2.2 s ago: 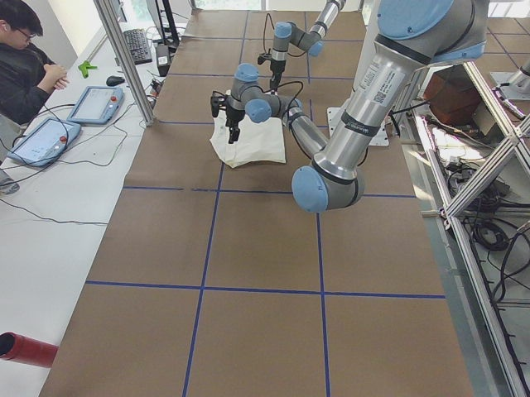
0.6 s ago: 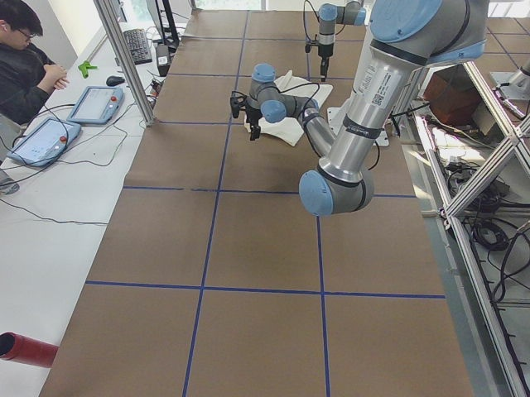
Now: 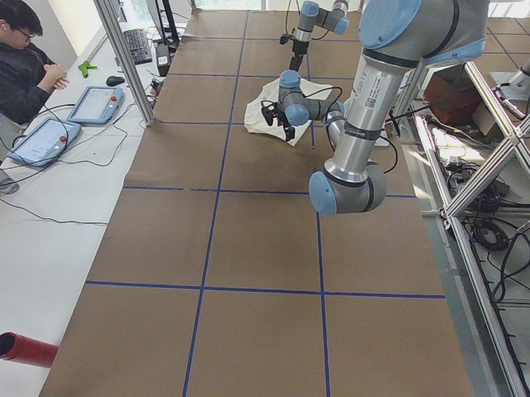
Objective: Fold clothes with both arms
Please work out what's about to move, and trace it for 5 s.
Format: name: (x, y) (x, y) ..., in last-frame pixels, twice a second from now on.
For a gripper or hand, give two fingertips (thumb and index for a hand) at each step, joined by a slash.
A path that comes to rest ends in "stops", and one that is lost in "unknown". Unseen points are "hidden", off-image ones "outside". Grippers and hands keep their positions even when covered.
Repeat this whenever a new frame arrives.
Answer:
cream cloth garment: (287, 108) (287, 108) (287, 108) (286, 108) (285, 108) (272, 116) (258, 123) (252, 126) stops
robot's left gripper: (286, 141)/(279, 127) (292, 146)/(286, 135) (293, 148)/(288, 140) (293, 145)/(292, 142) (286, 142)/(285, 142) (247, 144)/(247, 144) (209, 143)/(209, 143) (197, 135)/(197, 135) (195, 138)/(193, 133) (205, 137)/(202, 122) (224, 130)/(222, 114)
robot's right gripper: (291, 79)/(296, 75) (286, 77)/(291, 73) (286, 77)/(291, 73) (286, 77)/(291, 73) (286, 76)/(291, 73) (286, 76)/(291, 73) (285, 77)/(290, 73) (285, 78)/(290, 74) (284, 80)/(289, 76) (279, 92)/(284, 84) (280, 108)/(282, 98)

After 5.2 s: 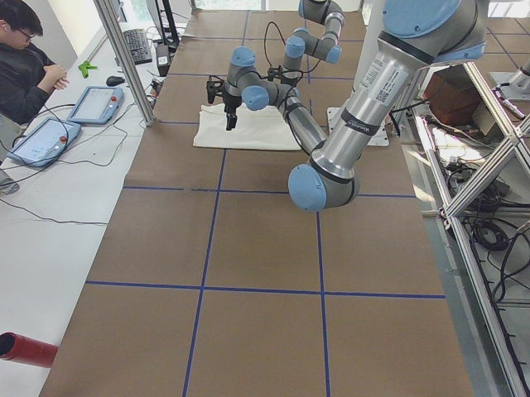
hand on the left: (64, 77)/(68, 82) (64, 77)/(68, 82) (64, 77)/(68, 82) (64, 77)/(69, 82) (63, 77)/(68, 82) (63, 78)/(68, 82) (41, 64)/(43, 65) (17, 49)/(16, 46) (3, 39)/(0, 34) (5, 35)/(2, 29) (7, 33)/(3, 27)
hand on the right: (61, 69)/(66, 74) (61, 69)/(66, 74) (61, 69)/(66, 74) (61, 69)/(66, 74) (59, 67)/(66, 73) (56, 65)/(65, 73) (65, 65)/(74, 71) (75, 64)/(83, 68) (81, 64)/(88, 67) stops
robot's left gripper: (228, 130)/(227, 113) (232, 131)/(230, 115) (233, 133)/(231, 117) (234, 134)/(232, 118) (236, 134)/(234, 118) (239, 132)/(236, 115) (240, 131)/(238, 115) (272, 134)/(265, 118) (296, 143)/(286, 131) (302, 150)/(292, 139) (301, 151)/(294, 143)
robot's right gripper: (284, 111)/(285, 100) (290, 117)/(291, 105) (293, 117)/(293, 104) (293, 115)/(293, 101) (290, 109)/(289, 95) (284, 98)/(283, 84) (269, 91)/(268, 79) stops

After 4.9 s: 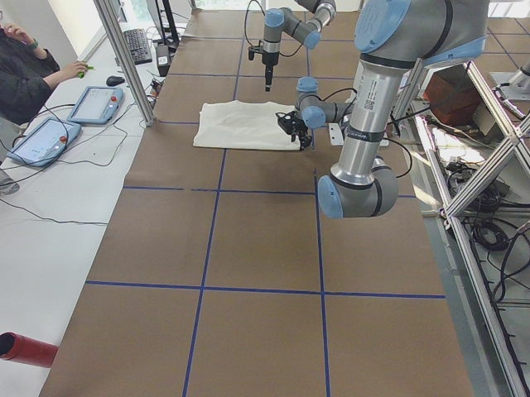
hand on the left: (7, 32)/(2, 26) (9, 37)/(5, 32) (11, 38)/(7, 33) stops
robot's left gripper: (301, 151)/(293, 142) (301, 150)/(296, 145) (302, 150)/(299, 146) (301, 147)/(301, 147) (302, 141)/(302, 141) stops
robot's right gripper: (268, 92)/(268, 83) (268, 91)/(268, 83) (268, 91)/(268, 82) (268, 92)/(269, 83) (277, 99)/(280, 90) (287, 109)/(291, 99) (289, 112)/(292, 102) (289, 114)/(293, 103) (290, 113)/(292, 107) stops

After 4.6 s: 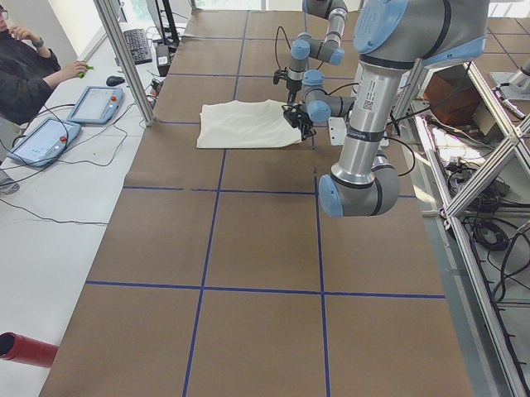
cream cloth garment: (249, 125) (258, 126) (266, 126) (266, 127) (263, 128) (254, 131) (246, 134) stops
robot's left gripper: (303, 140)/(303, 140) (305, 138)/(304, 138) (324, 129)/(324, 129) (326, 124)/(326, 123) (300, 117)/(299, 116) (267, 120)/(267, 120) (237, 129)/(236, 129) (224, 138)/(224, 137) (216, 144)/(212, 129) stops
robot's right gripper: (290, 111)/(290, 109) (290, 109)/(290, 108) (298, 104)/(299, 103) (305, 100)/(305, 100) (286, 98)/(286, 98) (255, 102)/(256, 101) (235, 110)/(236, 109) (230, 110)/(233, 107) (226, 102)/(233, 96) (243, 114)/(248, 105) (241, 122)/(243, 110)

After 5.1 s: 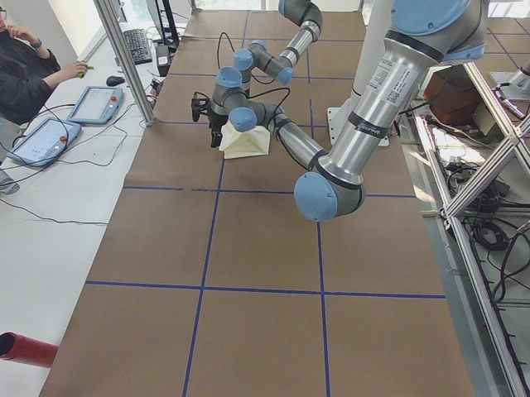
robot's left gripper: (213, 146)/(212, 129) (216, 148)/(214, 130) (219, 148)/(217, 130) (236, 141)/(236, 123) (235, 144)/(238, 125) (245, 142)/(248, 123) (257, 140)/(260, 122) (275, 139)/(277, 121) (289, 136)/(291, 117) (295, 140)/(296, 120) (258, 158)/(263, 137)
robot's right gripper: (240, 122)/(242, 110) (225, 118)/(227, 105) (214, 111)/(216, 98) (206, 94)/(208, 83) (206, 84)/(208, 74) (206, 81)/(209, 71) (206, 80)/(209, 71) (206, 79)/(209, 69) (206, 78)/(209, 69) (207, 74)/(210, 64) (215, 59)/(216, 50)

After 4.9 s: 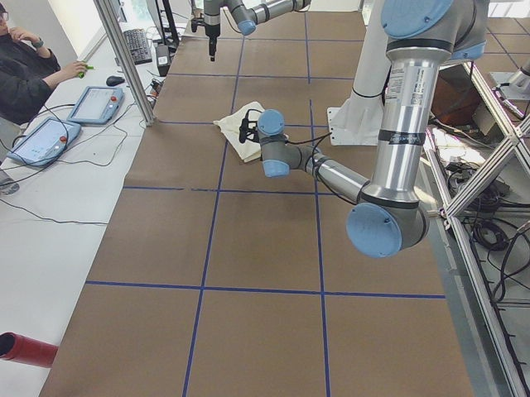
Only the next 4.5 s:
green plastic tool: (84, 69) (84, 69) (84, 69) (84, 69) (84, 69) (83, 69) (80, 69) (76, 68) (70, 66) (64, 64)
hand on the right: (81, 64)/(88, 67) (81, 64)/(88, 67) (81, 64)/(88, 67) (81, 64)/(88, 67) (81, 64)/(88, 67) (80, 64)/(87, 67) (79, 64)/(85, 68) (75, 64)/(81, 68) (69, 64)/(75, 68) (63, 64)/(70, 68)
robot's left gripper: (266, 154)/(270, 134) (217, 185)/(226, 165) (181, 229)/(197, 208) (196, 271)/(215, 247) (201, 292)/(216, 265) (218, 297)/(229, 269) (230, 290)/(238, 261) stops
robot's right gripper: (214, 62)/(215, 53) (226, 41)/(226, 32) (243, 21)/(242, 13) (261, 13)/(259, 8) (264, 14)/(263, 9) (264, 14)/(263, 8) (264, 12)/(264, 6) (265, 8)/(266, 2) stops

